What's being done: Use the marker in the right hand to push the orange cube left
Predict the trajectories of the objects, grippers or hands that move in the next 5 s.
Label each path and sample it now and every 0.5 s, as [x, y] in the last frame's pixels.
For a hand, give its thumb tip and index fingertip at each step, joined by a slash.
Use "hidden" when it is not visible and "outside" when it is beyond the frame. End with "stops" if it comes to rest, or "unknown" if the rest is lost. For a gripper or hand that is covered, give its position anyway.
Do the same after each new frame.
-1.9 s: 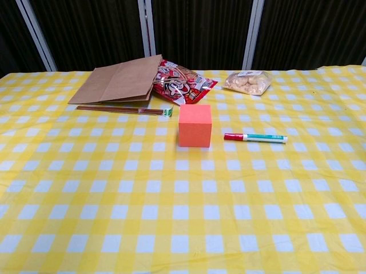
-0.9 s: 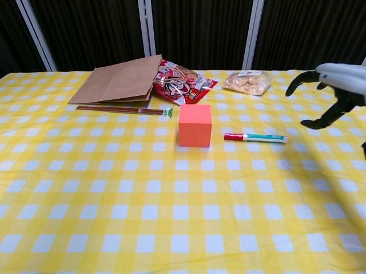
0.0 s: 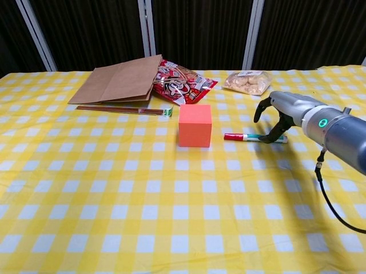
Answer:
orange cube: [195, 125] [195, 125] [195, 125] [195, 125] [195, 125] [195, 125] [180, 126] [168, 127] [168, 127] [161, 127] [148, 126]
teal marker with red cap: [256, 138] [256, 138] [255, 137] [257, 118] [262, 115] [256, 124] [227, 127] [220, 127] [222, 128] [210, 131] [192, 133]
right robot hand: [260, 138]/[256, 121] [265, 142]/[263, 129] [265, 145]/[267, 134] [267, 126]/[270, 117] [273, 121]/[275, 112] [268, 129]/[269, 120] [239, 132]/[240, 123] [232, 132]/[233, 123] [235, 134]/[236, 124] [223, 137]/[224, 128] [204, 139]/[205, 130]

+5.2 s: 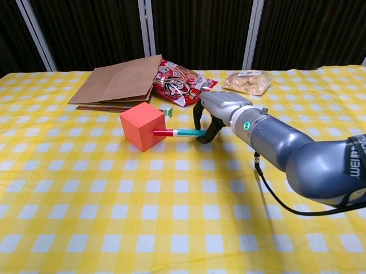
orange cube: [143, 126] [143, 126] [143, 126] [135, 124] [117, 123] [114, 123] [116, 122] [118, 121] stops
teal marker with red cap: [185, 133] [202, 133] [197, 134] [182, 134] [159, 135] [145, 136] [172, 128] [222, 116] [265, 122] [273, 130] [270, 132]
right robot hand: [197, 139]/[198, 130] [214, 138]/[215, 130] [208, 139]/[209, 130] [194, 140]/[195, 131] [170, 140]/[172, 131] [157, 142]/[159, 133] [183, 134]/[185, 125] [232, 122]/[233, 112] [276, 128]/[277, 119] [287, 133]/[287, 123] [308, 124]/[295, 107]

